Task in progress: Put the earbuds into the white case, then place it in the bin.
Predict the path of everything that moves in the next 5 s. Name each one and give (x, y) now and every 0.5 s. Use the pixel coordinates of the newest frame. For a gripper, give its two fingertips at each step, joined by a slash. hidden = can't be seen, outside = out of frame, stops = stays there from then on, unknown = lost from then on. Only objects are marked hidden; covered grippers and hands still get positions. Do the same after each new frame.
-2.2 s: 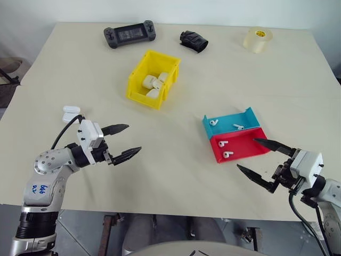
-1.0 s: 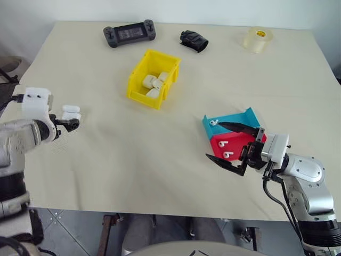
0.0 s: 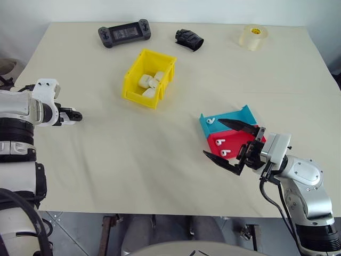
white earbud case: (67, 116) (73, 111) (121, 114) (145, 121) (163, 129) (176, 137) (178, 145) stops
left gripper: (76, 117)/(83, 116) (82, 111)/(88, 113) (122, 108)/(133, 122) (147, 112)/(157, 131) (167, 119)/(173, 140) (181, 127)/(186, 149) (182, 134)/(188, 156) stops
right gripper: (217, 120)/(202, 150) (218, 119)/(203, 149) (239, 119)/(220, 147) (258, 126)/(236, 152) (272, 131)/(249, 157) (273, 133)/(254, 160) (256, 133)/(245, 162) (242, 139)/(235, 164) (229, 144)/(226, 165) (226, 148)/(224, 161) (224, 149)/(223, 157)

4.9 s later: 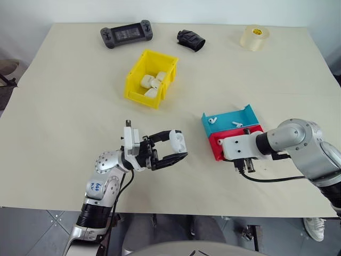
white earbud case: (177, 142) (178, 143) (186, 139) (188, 126) (189, 125) (190, 126) (187, 126) (187, 137) (186, 150) (187, 158) (188, 157)
white earbud: hidden (229, 146) (201, 113) (190, 118) (192, 116) (196, 119) (191, 122) (191, 132) (190, 144) (190, 152) (192, 151)
left gripper: (181, 131)/(188, 153) (183, 133)/(189, 156) (192, 129)/(196, 152) (191, 118)/(198, 140) (192, 117)/(200, 138) (193, 117)/(201, 139) (194, 117)/(198, 140) (194, 127)/(197, 151) (194, 139)/(195, 165) (194, 146)/(195, 173) (195, 146)/(197, 172)
right gripper: (224, 150)/(223, 159) (223, 142)/(224, 150) (197, 107)/(194, 116) (187, 111)/(183, 121) (191, 109)/(186, 118) (193, 114)/(190, 122) (198, 110)/(190, 125) (223, 108)/(212, 129) (251, 109)/(239, 133) (239, 103)/(232, 127) (217, 102)/(217, 125)

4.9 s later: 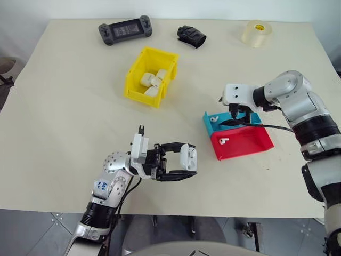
white earbud case: (189, 157) (187, 154) (186, 152) (185, 151) (184, 144) (190, 123) (199, 113) (198, 114) (197, 114) (193, 120) (186, 141)
white earbud: (192, 152) (190, 149) (190, 147) (189, 145) (188, 139) (193, 117) (202, 108) (201, 109) (200, 109) (199, 108) hidden
white earbud: (214, 119) (211, 121) (212, 116) (216, 108) (222, 96) (226, 88) (210, 107) (202, 117) (201, 118) (199, 117) hidden
left gripper: (195, 146)/(197, 172) (193, 143)/(196, 169) (192, 141)/(196, 166) (191, 140)/(195, 165) (190, 133)/(194, 157) (195, 112)/(200, 135) (204, 103)/(209, 126) (204, 105)/(208, 127) (202, 104)/(207, 127) (198, 111)/(201, 133) (190, 130)/(191, 153)
right gripper: (219, 101)/(218, 124) (207, 109)/(210, 126) (207, 111)/(209, 120) (211, 105)/(212, 113) (221, 93)/(220, 99) (229, 78)/(226, 82) (214, 97)/(210, 101) (204, 108)/(201, 111) (205, 112)/(201, 116) (215, 122)/(211, 127) (240, 137)/(237, 140)

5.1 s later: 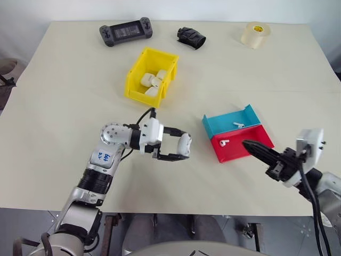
white earbud case: (184, 145) (188, 145) (192, 145) (180, 138) (162, 107) (153, 71) (155, 79) (143, 105) (139, 119) (145, 119) (149, 119)
yellow plastic bin: (152, 77) (153, 76) (154, 76) (155, 76) (156, 76) (157, 76) (158, 79) (156, 101) (156, 114) (160, 113) (164, 113)
left gripper: (189, 134)/(189, 157) (192, 133)/(193, 156) (196, 134)/(196, 156) (184, 128)/(185, 149) (162, 98)/(170, 115) (147, 65)/(163, 76) (148, 69)/(165, 80) (143, 90)/(159, 108) (137, 112)/(148, 131) (130, 129)/(137, 143) (122, 143)/(125, 153)
right gripper: (245, 140)/(242, 143) (184, 129)/(182, 132) (188, 140)/(186, 143) (217, 141)/(214, 144) (245, 138)/(236, 145) (258, 129)/(238, 145) (255, 121)/(234, 139) (248, 116)/(229, 134) (246, 116)/(229, 135) (248, 120)/(232, 140) (251, 123)/(235, 143)

